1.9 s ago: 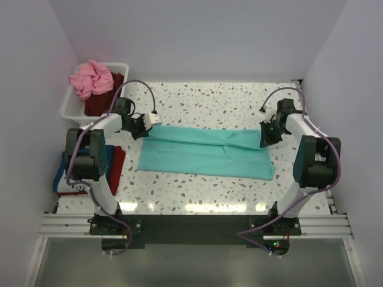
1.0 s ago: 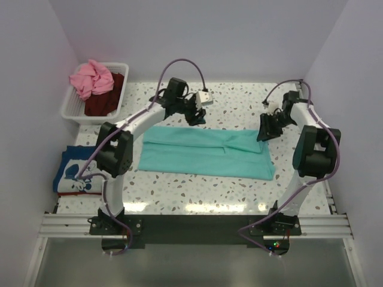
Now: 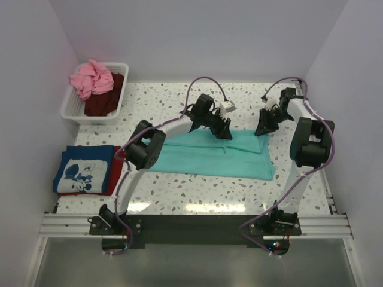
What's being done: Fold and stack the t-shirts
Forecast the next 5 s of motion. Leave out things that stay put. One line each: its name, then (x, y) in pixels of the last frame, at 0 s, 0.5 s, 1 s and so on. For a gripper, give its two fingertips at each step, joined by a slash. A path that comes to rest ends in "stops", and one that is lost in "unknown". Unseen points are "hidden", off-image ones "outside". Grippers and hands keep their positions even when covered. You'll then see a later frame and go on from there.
teal t-shirt: (206, 152) (206, 152) (206, 152) (206, 152) (206, 152) (206, 152) (206, 153) (206, 153) (206, 148) (186, 139) (193, 137)
robot's left gripper: (229, 132)/(233, 138) (232, 134)/(233, 135) (228, 140)/(228, 141) (222, 152)/(222, 153) (200, 136)/(201, 140) (179, 128)/(181, 131) (172, 132)/(176, 136) (164, 131)/(167, 135) (158, 141)/(161, 146) (163, 140)/(165, 146) (176, 150)/(177, 155)
robot's right gripper: (255, 134)/(257, 134) (256, 136)/(256, 136) (258, 144)/(258, 144) (256, 156)/(256, 156) (253, 151)/(254, 149) (228, 147)/(229, 146) (227, 153)/(229, 151) (248, 147)/(251, 146) (245, 131)/(247, 129) (212, 99)/(217, 93) (224, 82)/(235, 74)

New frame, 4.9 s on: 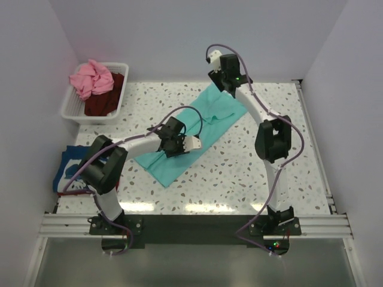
teal t-shirt: (190, 135) (213, 150) (215, 152) (213, 147) (211, 141) (210, 139) (210, 138) (210, 138) (210, 138) (210, 137) (210, 142)
robot's left gripper: (175, 150)/(176, 155) (217, 170)/(217, 174) (201, 133)/(203, 137) (200, 129)/(203, 131) (190, 118)/(193, 120) (181, 95)/(192, 108) (182, 120)/(184, 145) (189, 178)/(184, 194) (189, 181)/(186, 192) (191, 185)/(190, 188) (189, 195)/(189, 195)
robot's right gripper: (222, 83)/(232, 75) (241, 104)/(251, 99) (234, 127)/(239, 124) (227, 131)/(231, 128) (220, 119)/(226, 115) (216, 101)/(231, 90) (225, 133)/(230, 110) (233, 196)/(229, 184) (232, 194)/(229, 186) (229, 186)/(228, 185) (229, 195)/(229, 195)

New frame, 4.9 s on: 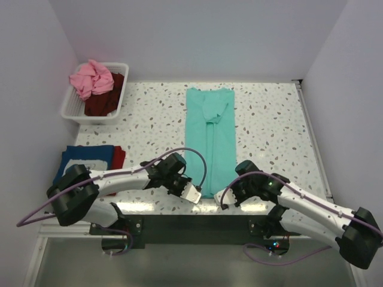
robot's left gripper: (189, 193)/(188, 194) (191, 182)/(191, 183) (192, 172)/(191, 172) (191, 170)/(191, 170) (190, 155)/(190, 156) (191, 143)/(191, 143) (192, 137)/(192, 138) (191, 135)/(191, 136) (191, 137)/(191, 137) (192, 133)/(191, 138) (176, 122)/(181, 134)
robot's right gripper: (229, 193)/(229, 193) (229, 190)/(229, 190) (229, 182)/(229, 182) (231, 180)/(231, 180) (234, 170)/(234, 170) (232, 158)/(232, 158) (229, 150)/(229, 150) (227, 144)/(227, 144) (227, 145)/(227, 145) (230, 150)/(226, 141) (226, 138)/(231, 123)

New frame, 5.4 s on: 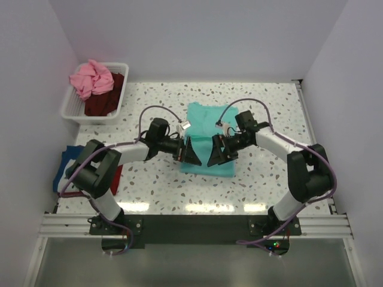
teal t-shirt: (210, 141) (209, 142) (209, 142) (209, 142) (208, 139) (208, 136) (208, 136) (208, 136) (209, 134) (209, 124) (211, 152)
robot's left gripper: (195, 162)/(201, 163) (191, 169)/(198, 166) (186, 164)/(191, 163) (194, 137)/(200, 138) (186, 129)/(193, 130) (179, 148)/(180, 162) (183, 167)/(181, 177) (187, 167)/(186, 172) (189, 163)/(189, 163) (186, 139)/(186, 139) (185, 168)/(185, 168)
robot's right gripper: (208, 165)/(218, 163) (212, 169)/(221, 175) (220, 166)/(228, 172) (216, 145)/(225, 147) (219, 136)/(228, 135) (235, 169)/(235, 156) (234, 178)/(232, 169) (232, 170)/(231, 165) (233, 167)/(233, 166) (234, 142)/(234, 142) (244, 169)/(244, 169)

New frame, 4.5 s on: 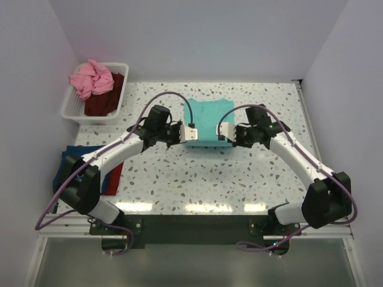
teal t-shirt: (209, 123) (211, 154) (210, 152) (211, 155) (210, 171) (209, 181) (209, 181) (209, 181) (209, 187) (209, 186) (209, 184)
robot's left gripper: (186, 139)/(186, 139) (185, 169)/(185, 169) (188, 135)/(188, 135) (189, 133)/(189, 133) (180, 164)/(180, 164) (183, 152)/(184, 161) (207, 157)/(206, 165) (209, 165)/(209, 168) (209, 173)/(209, 173) (211, 166)/(211, 166) (213, 160)/(213, 160)
robot's right gripper: (235, 142)/(235, 142) (244, 170)/(244, 169) (239, 147)/(239, 147) (231, 144)/(231, 144) (229, 164)/(229, 164) (238, 172)/(237, 166) (220, 149)/(220, 148) (211, 153)/(211, 153) (209, 162)/(209, 162) (208, 169)/(208, 169) (207, 169)/(207, 169)

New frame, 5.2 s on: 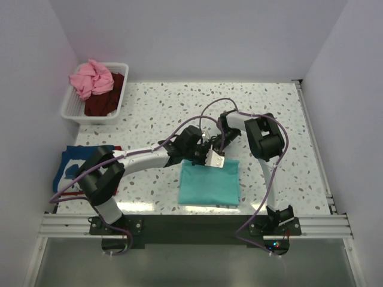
teal t-shirt: (209, 183) (209, 181) (209, 181) (209, 181) (206, 172) (206, 153) (206, 150) (207, 156) stops
robot's left gripper: (212, 159)/(212, 159) (209, 153)/(207, 163) (190, 141)/(193, 154) (183, 156)/(189, 164) (185, 157)/(185, 157) (186, 131)/(186, 131) (180, 131)/(186, 136) (211, 132)/(213, 145) (232, 165)/(230, 174) (230, 168)/(227, 179) (230, 169)/(226, 179)
robot's right gripper: (207, 169)/(208, 169) (207, 165)/(208, 165) (218, 136)/(222, 132) (228, 165)/(235, 160) (228, 159)/(228, 159) (225, 132)/(225, 132) (227, 140)/(231, 139) (240, 146)/(245, 147) (238, 152)/(240, 153) (236, 152)/(239, 154) (236, 155)/(238, 156)

